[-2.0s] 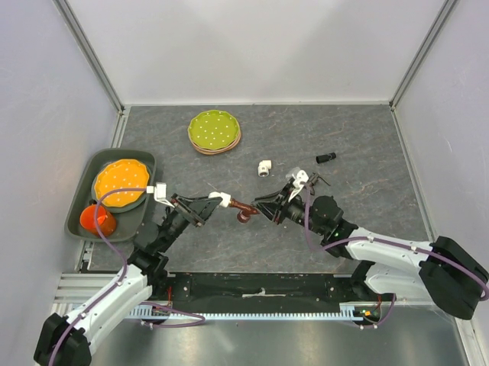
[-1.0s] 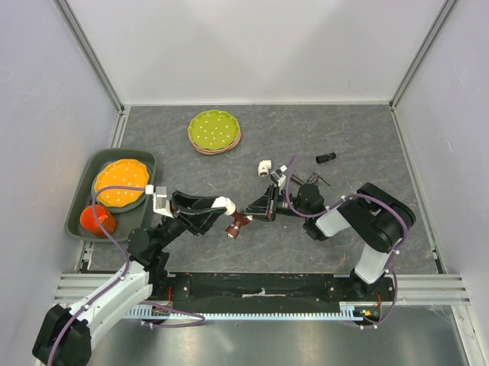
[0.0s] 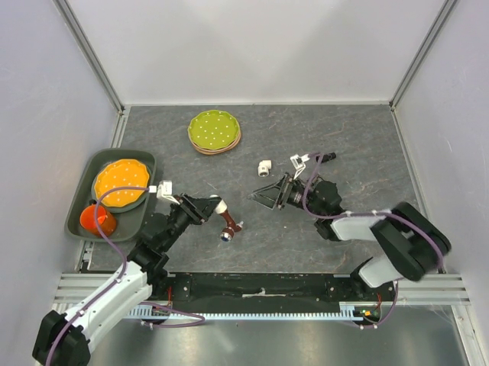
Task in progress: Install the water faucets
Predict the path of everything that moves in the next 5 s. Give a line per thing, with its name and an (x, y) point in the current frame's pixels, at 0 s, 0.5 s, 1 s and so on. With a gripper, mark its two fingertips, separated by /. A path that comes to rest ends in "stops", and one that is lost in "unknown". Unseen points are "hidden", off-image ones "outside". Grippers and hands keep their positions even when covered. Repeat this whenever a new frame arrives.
brown faucet: (231, 226) (230, 224) (232, 224) (235, 222) (240, 218) (249, 210) (254, 207) (257, 206) (257, 204) (256, 202) (255, 200)
white elbow pipe fitting: (219, 205) (219, 205) (219, 204) (219, 204) (222, 201) (224, 202) stops
robot's left gripper: (213, 198)/(219, 197) (213, 199)/(219, 195) (213, 198)/(218, 194) (213, 197)/(219, 193) (217, 194)/(221, 192) (219, 194)/(221, 197) (223, 200)/(225, 208) (227, 203)/(230, 211) (234, 208)/(237, 215) (234, 208)/(236, 214) (233, 207)/(236, 210)
robot's right gripper: (248, 196)/(253, 193) (234, 226)/(248, 205) (226, 243)/(239, 219) (226, 231)/(238, 215) (230, 223)/(238, 214) (241, 212)/(246, 203) (246, 204)/(247, 198) (246, 201)/(247, 197) (243, 201)/(244, 197) (244, 200)/(245, 196) (247, 199)/(253, 190)

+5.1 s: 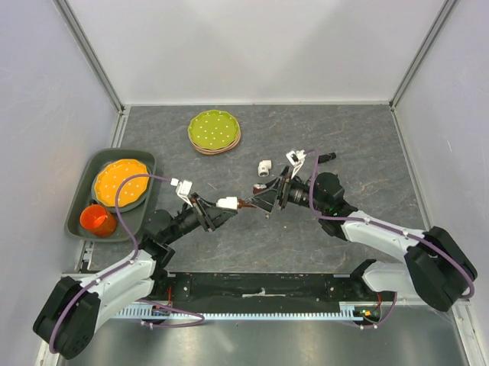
brown faucet: (255, 200) (254, 199) (256, 204) (256, 206) (248, 195) (252, 202) (256, 204) (255, 204) (247, 199) (245, 197) (242, 193)
white elbow pipe fitting: (227, 204) (225, 203) (227, 205) (226, 205) (219, 196) (223, 201) (226, 201) (224, 202) (217, 200) (215, 199) (213, 196)
robot's left gripper: (233, 207)/(236, 210) (232, 208)/(235, 208) (233, 210)/(236, 211) (233, 209)/(235, 212) (226, 200)/(228, 202) (230, 205)/(232, 206) (234, 204)/(234, 206) (234, 205)/(234, 208) (223, 201)/(226, 208) (222, 199)/(226, 204) (218, 196)/(222, 199)
robot's right gripper: (247, 198)/(255, 189) (263, 192)/(280, 180) (262, 190)/(279, 179) (261, 195)/(279, 185) (275, 187)/(294, 174) (264, 213)/(272, 188) (259, 220)/(264, 198) (258, 208)/(258, 205) (248, 202)/(248, 200) (243, 198)/(245, 195) (242, 205)/(245, 202)

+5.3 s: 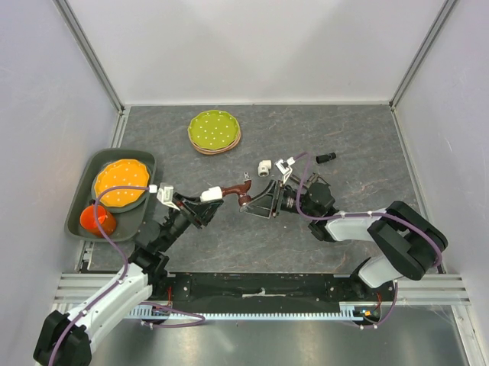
brown faucet: (239, 191) (239, 192) (242, 191) (244, 189) (253, 195) (261, 203) (261, 201) (255, 199) (253, 198) (249, 194) (249, 201)
white elbow pipe fitting: (212, 194) (214, 198) (217, 199) (219, 198) (226, 200) (233, 204) (233, 205) (226, 207) stops
robot's left gripper: (217, 196)/(221, 199) (218, 200)/(223, 203) (224, 205)/(228, 208) (223, 204)/(228, 205) (236, 207)/(239, 209) (241, 211)/(242, 213) (241, 213)/(242, 215) (234, 210)/(237, 216) (230, 207)/(234, 212) (226, 201)/(230, 204) (229, 208)/(233, 211)
robot's right gripper: (240, 209)/(242, 206) (243, 204)/(243, 200) (248, 195)/(251, 191) (260, 206)/(269, 188) (264, 211)/(274, 187) (260, 217)/(266, 190) (259, 207)/(260, 201) (251, 203)/(252, 199) (251, 203)/(258, 193) (253, 212)/(261, 201) (255, 206)/(263, 193)

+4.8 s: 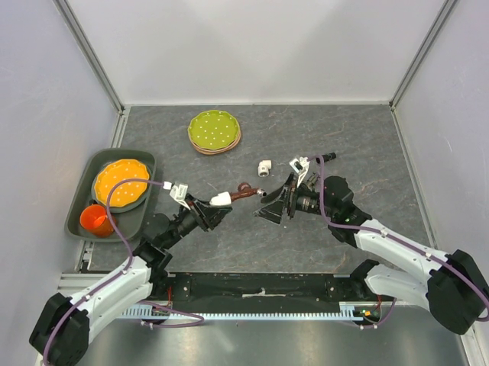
brown faucet: (247, 192) (251, 202) (255, 204) (258, 206) (260, 208) (256, 211) (251, 214) (252, 209) (252, 204) stops
white elbow pipe fitting: (221, 200) (225, 205) (227, 205) (230, 206) (231, 206) (226, 208) (223, 209) (225, 206) (225, 201) stops
robot's left gripper: (226, 203)/(231, 206) (232, 211)/(235, 215) (233, 210)/(237, 213) (236, 210)/(239, 213) (239, 211)/(241, 215) (236, 208)/(238, 213) (230, 210)/(232, 217) (230, 208)/(234, 211) (229, 206)/(233, 206) stops
robot's right gripper: (254, 212)/(261, 200) (254, 201)/(263, 189) (266, 207)/(276, 184) (265, 219)/(271, 195) (262, 218)/(265, 201) (259, 205)/(259, 201) (251, 201)/(250, 200) (257, 198)/(267, 188) (265, 214)/(278, 192) (253, 234)/(264, 208) (253, 221)/(269, 199)

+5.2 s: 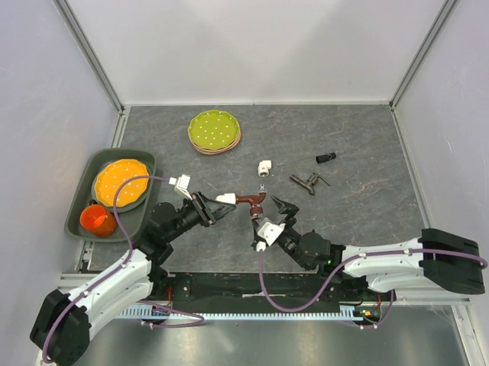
brown faucet: (254, 201) (253, 206) (254, 208) (257, 207) (260, 204) (261, 204) (262, 206) (263, 204) (263, 193) (273, 187) (280, 187)
white elbow pipe fitting: (226, 199) (226, 202) (226, 202) (230, 202) (232, 202) (233, 203) (233, 204) (235, 203) (236, 196) (244, 192) (251, 192)
robot's left gripper: (231, 206)/(235, 205) (230, 207)/(233, 208) (231, 209)/(235, 209) (234, 208)/(237, 208) (238, 209)/(241, 210) (238, 210)/(241, 212) (240, 212)/(243, 215) (241, 211)/(243, 214) (236, 216)/(238, 223) (232, 211)/(236, 218) (230, 204)/(236, 208)
robot's right gripper: (253, 218)/(270, 196) (255, 203)/(276, 182) (256, 220)/(271, 192) (252, 230)/(262, 204) (258, 214)/(276, 191) (259, 213)/(277, 190) (258, 215)/(271, 193) (260, 212)/(266, 200) (258, 198)/(264, 191) (266, 189)/(270, 184) (276, 191)/(283, 185)

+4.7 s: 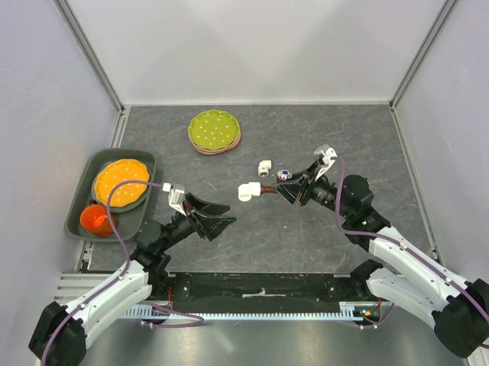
brown faucet: (278, 186) (280, 188) (280, 192) (280, 195) (281, 196) (280, 197) (279, 198) (272, 195) (282, 194) (283, 200) (272, 202)
white elbow pipe fitting: (249, 191) (252, 192) (254, 195) (255, 197) (255, 197) (254, 197) (253, 197) (244, 192) (256, 192) (261, 200) (250, 204)
robot's left gripper: (230, 206)/(235, 216) (232, 202)/(238, 203) (238, 203)/(246, 201) (251, 204)/(256, 202) (253, 203)/(255, 202) (251, 205)/(253, 205) (250, 204)/(252, 203) (249, 203)/(249, 203) (236, 197)/(244, 202) (198, 189)/(215, 187) (155, 194)/(176, 191)
robot's right gripper: (274, 184)/(280, 178) (273, 194)/(280, 188) (271, 196)/(279, 189) (275, 195)/(283, 188) (275, 194)/(283, 187) (268, 202)/(276, 192) (267, 203)/(273, 194) (259, 200)/(263, 195) (271, 195)/(277, 190) (272, 201)/(280, 197) (245, 200)/(253, 196)

